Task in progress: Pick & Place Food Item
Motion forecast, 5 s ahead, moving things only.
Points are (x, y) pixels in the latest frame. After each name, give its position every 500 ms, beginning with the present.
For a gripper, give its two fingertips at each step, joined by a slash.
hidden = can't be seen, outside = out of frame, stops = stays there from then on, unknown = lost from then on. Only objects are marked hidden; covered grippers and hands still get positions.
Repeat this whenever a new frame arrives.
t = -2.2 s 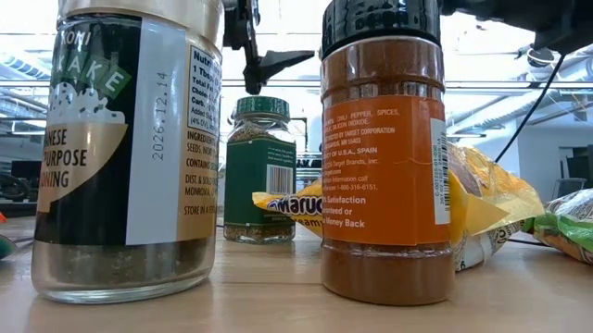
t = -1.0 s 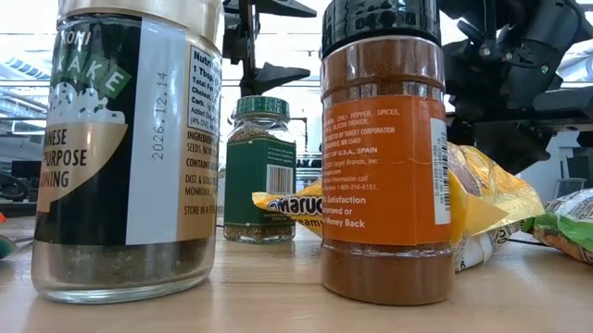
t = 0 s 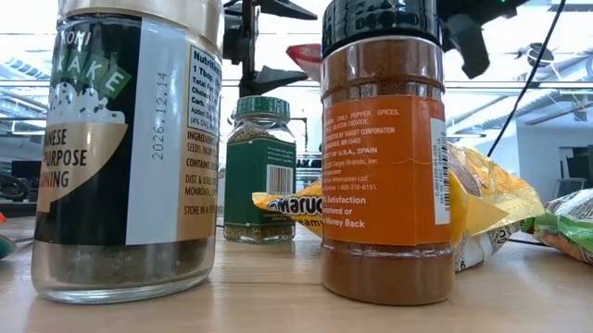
red ramen packet: (345, 70) (346, 69) (347, 67) (332, 79) (292, 108) (280, 144) hidden hidden hidden hidden hidden
left gripper: (309, 75)/(317, 17) (309, 66)/(315, 28) (309, 56)/(312, 39) (304, 58)/(306, 55) (291, 79)/(294, 76) (284, 113)/(287, 110) (259, 151)/(265, 148) (252, 168)/(261, 166) (243, 164)/(273, 161) (239, 140)/(280, 133) (265, 107)/(291, 98)
right gripper: (375, 67)/(380, 72) (374, 64)/(378, 70) (373, 60)/(377, 68) (370, 47)/(374, 68) (364, 30)/(368, 62) (361, 23)/(366, 60) (361, 26)/(366, 63) (361, 26)/(366, 63) (361, 26)/(366, 63) (361, 27)/(366, 64) (378, 44)/(394, 75)

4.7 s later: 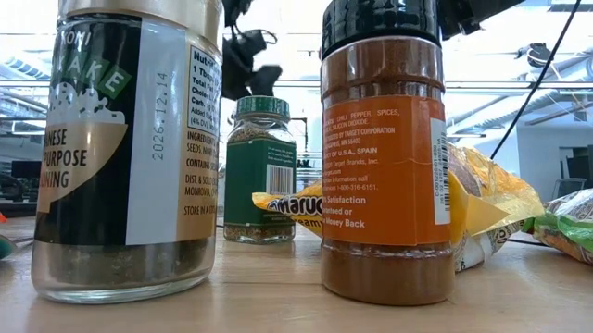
green ramen packet: (576, 226) (576, 226) (576, 226) (576, 226) (576, 226) (574, 226) (567, 202) hidden hidden hidden (361, 104)
yellow Maruchan ramen packet: (415, 207) (415, 207) (415, 207) (415, 207) (415, 207) (415, 207) (398, 207) stops
left gripper: (239, 125)/(281, 116) (282, 94)/(297, 86) (282, 93)/(298, 84) (282, 93)/(298, 84) (282, 93)/(298, 84) (282, 93)/(298, 84) (282, 93)/(298, 84) (295, 71)/(311, 55) (307, 49)/(323, 27) (317, 31)/(334, 5) (315, 31)/(335, 14)
right gripper: (361, 28)/(366, 65) (389, 56)/(412, 81) (579, 97)/(591, 111) outside outside outside (567, 148)/(586, 159) (499, 121)/(513, 131) (430, 94)/(440, 102) (374, 71)/(381, 78) (369, 65)/(374, 72)

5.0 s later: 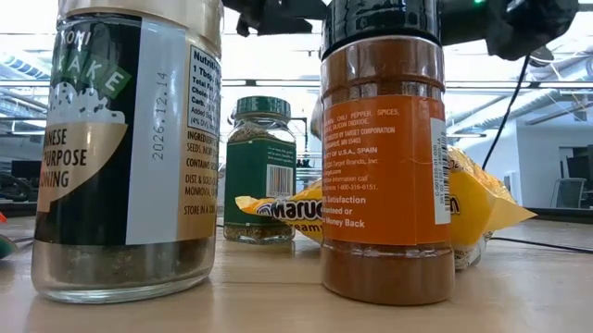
green ramen packet: (361, 104) hidden hidden hidden hidden hidden hidden hidden hidden (352, 67) (352, 30)
left gripper: (315, 31)/(335, 14) (314, 41)/(333, 27) (313, 52)/(330, 40) (312, 58)/(329, 46) (311, 60)/(328, 49) (310, 62)/(327, 51) (309, 63)/(327, 52) (309, 63)/(327, 52) (314, 58)/(330, 47) (334, 33)/(345, 20) (341, 0)/(345, 0)
right gripper: (369, 65)/(374, 72) (377, 106)/(389, 117) (385, 148)/(403, 161) (382, 162)/(408, 174) (383, 169)/(408, 181) (384, 169)/(408, 180) (386, 171)/(405, 180) (392, 179)/(400, 184) (390, 154)/(396, 160) (369, 46)/(374, 52) (363, 17)/(369, 22)

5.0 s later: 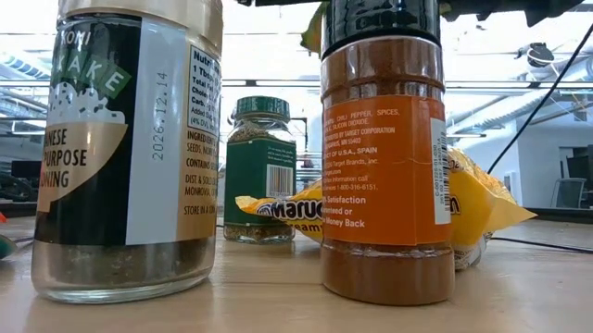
green ramen packet: (352, 30) (347, 33) (345, 33) (296, 22) (295, 73) (302, 138) (301, 171) (298, 187) (296, 192) stops
left gripper: (341, 0)/(345, 0) (338, 4)/(341, 0) (336, 2)/(337, 0) outside (284, 58)/(287, 55) (298, 106)/(301, 103) (291, 140)/(297, 137) (277, 151)/(302, 140) (265, 144)/(300, 131) (272, 95)/(290, 90) (254, 70)/(261, 53)
right gripper: (363, 17)/(369, 22) (363, 20)/(369, 26) (363, 13)/(369, 33) (361, 5)/(367, 39) (363, 22)/(368, 60) (363, 26)/(369, 65) (363, 26)/(369, 65) (363, 26)/(369, 65) (363, 26)/(369, 65) (363, 29)/(369, 67) (365, 37)/(373, 71)

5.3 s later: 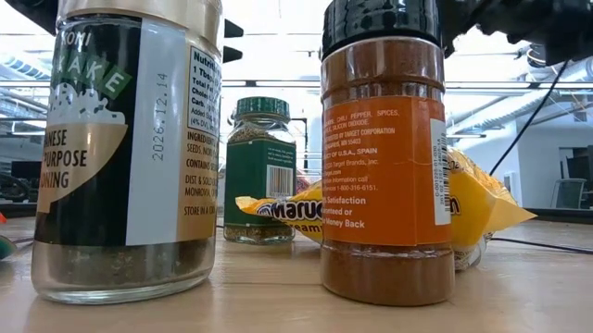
left gripper: (243, 55)/(244, 31) (244, 65)/(246, 43) (244, 65)/(246, 43) (244, 65)/(246, 43) (244, 65)/(246, 43) (244, 65)/(246, 43) (244, 65)/(246, 43) (243, 67)/(246, 47) stops
right gripper: (366, 42)/(375, 74) (417, 131)/(447, 142) (459, 203)/(521, 231) (449, 220)/(498, 246) (455, 198)/(494, 218) (449, 165)/(479, 181) (399, 85)/(420, 103) (392, 125)/(414, 138) (394, 176)/(419, 184) (385, 146)/(408, 160) (380, 110)/(406, 128)

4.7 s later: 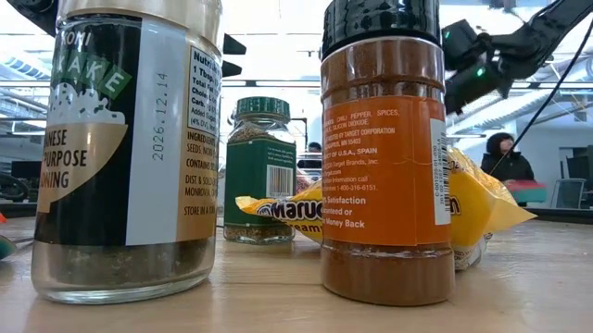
yellow Maruchan ramen packet: (397, 209) (397, 209) (397, 209) (401, 208) (428, 151) (460, 67) (421, 40) hidden hidden (345, 198) (345, 198)
left gripper: (243, 70)/(246, 50) (242, 72)/(246, 52) (242, 72)/(246, 52) (242, 72)/(246, 52) (243, 67)/(247, 45) (253, 55)/(258, 32) (326, 19)/(327, 8) (354, 3)/(354, 0) (368, 17)/(368, 0) (376, 37)/(377, 3) (380, 56)/(385, 19)
right gripper: (380, 130)/(403, 146) (380, 97)/(408, 116) (412, 162)/(449, 168) (422, 170)/(449, 186) (434, 103)/(455, 115) (439, 0)/(457, 4) (398, 1)/(410, 8) (376, 1)/(385, 18) (365, 5)/(377, 44) (366, 50)/(384, 88) (389, 185)/(426, 205)

